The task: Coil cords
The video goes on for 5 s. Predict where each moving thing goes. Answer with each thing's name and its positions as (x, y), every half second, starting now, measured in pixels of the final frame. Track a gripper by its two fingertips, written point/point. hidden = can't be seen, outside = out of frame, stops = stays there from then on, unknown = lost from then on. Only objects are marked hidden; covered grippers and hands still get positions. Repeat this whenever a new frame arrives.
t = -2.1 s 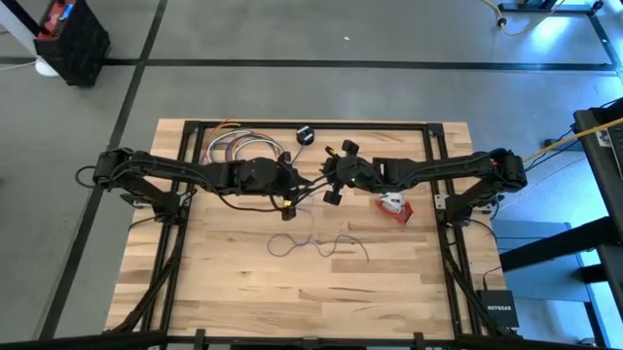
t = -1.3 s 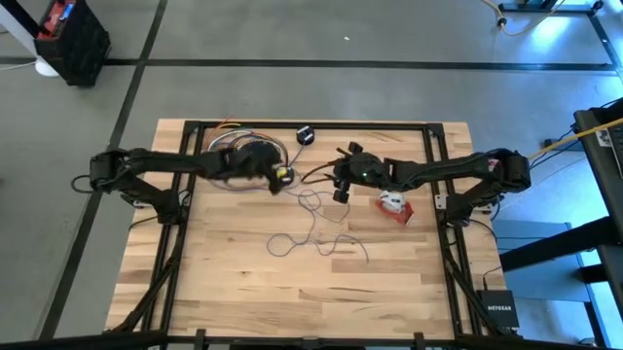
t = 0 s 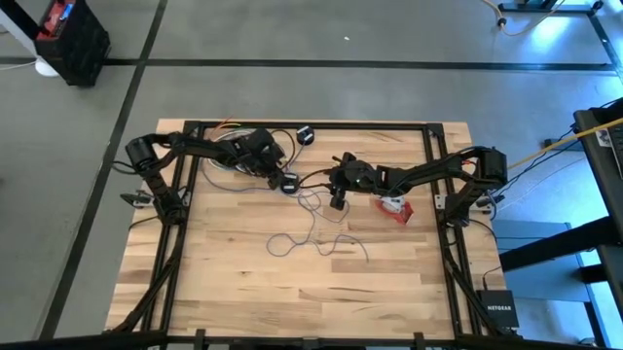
blue and black cord spool: (289, 183) (292, 178) (294, 173) (297, 180) (300, 187) (302, 189) (302, 189) (303, 184) (309, 173) stops
robot's left gripper: (285, 177)/(288, 183) (291, 180)/(292, 181) (294, 175)/(294, 175) (295, 181)/(295, 182) (299, 194)/(299, 194) (300, 194)/(300, 195) (300, 194)/(300, 194) (301, 189)/(301, 191) (290, 174)/(291, 186) (302, 170)/(304, 181) (306, 178)/(306, 180)
robot's right gripper: (322, 184)/(325, 174) (322, 183)/(325, 174) (326, 180)/(329, 169) (320, 182)/(323, 172) (315, 191)/(316, 179) (313, 191)/(314, 178) (309, 188)/(309, 183) (308, 183)/(308, 183) (322, 165)/(322, 165) (321, 168)/(322, 168) (321, 173)/(321, 172)

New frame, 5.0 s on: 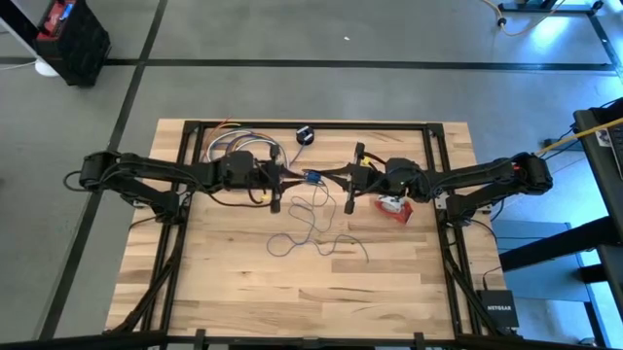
blue and black cord spool: (312, 177) (321, 169) (323, 168) (325, 167) (325, 165) (325, 167) (323, 164) (320, 159) (318, 158) (317, 160) (312, 155)
robot's left gripper: (306, 178)/(306, 180) (288, 165)/(288, 166) (271, 163)/(271, 163) (255, 164)/(255, 164) (249, 164)/(250, 165) (258, 164)/(264, 173) (281, 167)/(285, 177) (286, 169)/(289, 180) (290, 164)/(293, 173) (291, 161)/(295, 170) (294, 165)/(294, 165)
robot's right gripper: (321, 173)/(321, 172) (330, 166)/(330, 166) (334, 164)/(334, 164) (334, 164)/(334, 163) (334, 163)/(334, 162) (334, 163)/(334, 162) (334, 164)/(334, 163) (329, 157)/(329, 157) (326, 156)/(326, 155) stops

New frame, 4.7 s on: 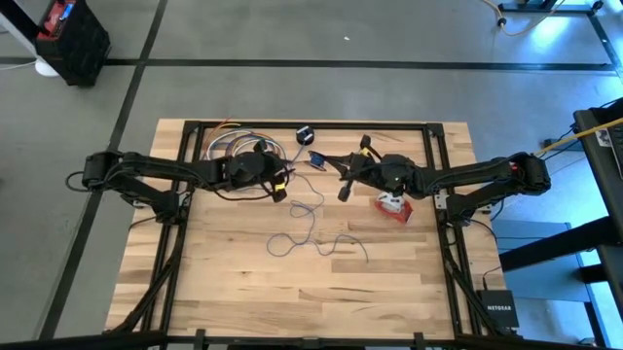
blue and black cord spool: (316, 160) (310, 152) (308, 148) (308, 148) (307, 152) (305, 159) stops
robot's left gripper: (292, 162)/(295, 169) (299, 166)/(299, 166) (316, 170)/(317, 171) (326, 177)/(326, 178) (320, 179)/(320, 179) (320, 179)/(320, 179) (305, 168)/(305, 168) (281, 167)/(281, 167) (279, 173)/(279, 175) (301, 180)/(304, 190) (307, 176)/(310, 183)
robot's right gripper: (325, 158)/(325, 157) (319, 149)/(319, 148) (316, 146)/(317, 145) (316, 146)/(317, 145) (316, 149)/(317, 148) (314, 157)/(314, 156) (312, 159)/(313, 158) stops

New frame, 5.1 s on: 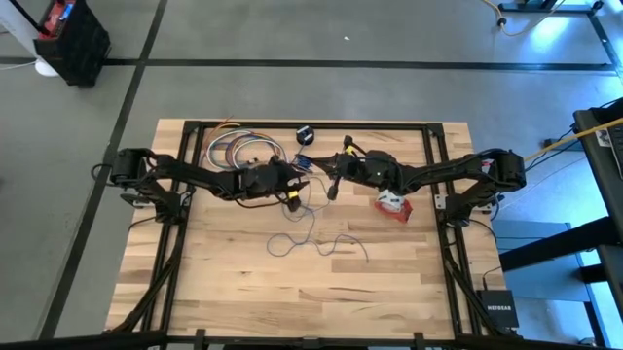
robot's left gripper: (305, 174)/(309, 181) (306, 173)/(309, 179) (312, 182)/(312, 182) (321, 188)/(321, 188) (314, 183)/(315, 184) (323, 181)/(323, 181) (324, 181)/(324, 181) (324, 177)/(324, 177) (308, 171)/(308, 172) (286, 169)/(286, 169) (293, 175)/(293, 175)

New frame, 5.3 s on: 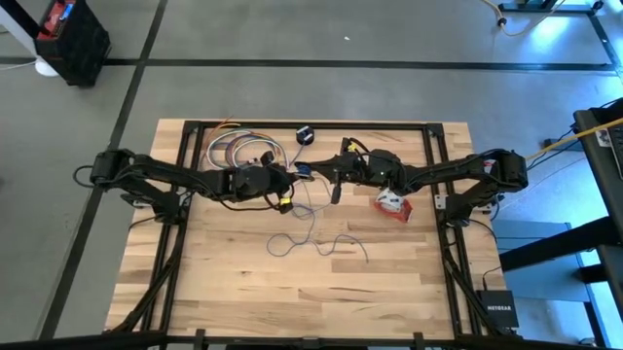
blue and black cord spool: (304, 171) (303, 173) (304, 174) (304, 174) (304, 174) (304, 174) (304, 174) (304, 174) (303, 172) (301, 159) (296, 157)
robot's left gripper: (300, 176)/(300, 176) (300, 174)/(301, 177) (298, 176)/(301, 184) (290, 176)/(292, 184) (284, 177)/(287, 185) (276, 179)/(278, 187) (273, 179)/(276, 187) (276, 183)/(276, 184) (288, 181)/(288, 181) (309, 176)/(309, 176) (311, 177)/(311, 178)
robot's right gripper: (310, 166)/(310, 166) (310, 167)/(310, 167) (310, 168)/(310, 167) (310, 168)/(310, 167) (310, 168)/(310, 168) (310, 168)/(310, 168) (310, 168)/(310, 168) (310, 168)/(310, 168) (309, 165)/(309, 165) (308, 154)/(308, 154) (303, 150)/(303, 150)

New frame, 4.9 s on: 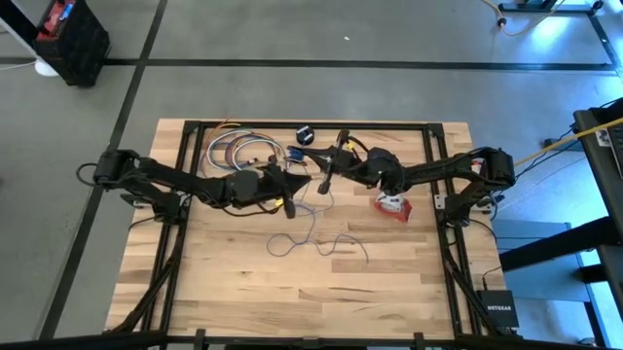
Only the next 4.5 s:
robot's left gripper: (311, 179)/(312, 180) (305, 170)/(306, 170) (288, 170)/(288, 170) (280, 179)/(280, 180) (288, 179)/(292, 187) (287, 177)/(291, 184) (291, 185)/(291, 185) (300, 184)/(300, 184) (308, 183)/(308, 183) (302, 176)/(302, 176)

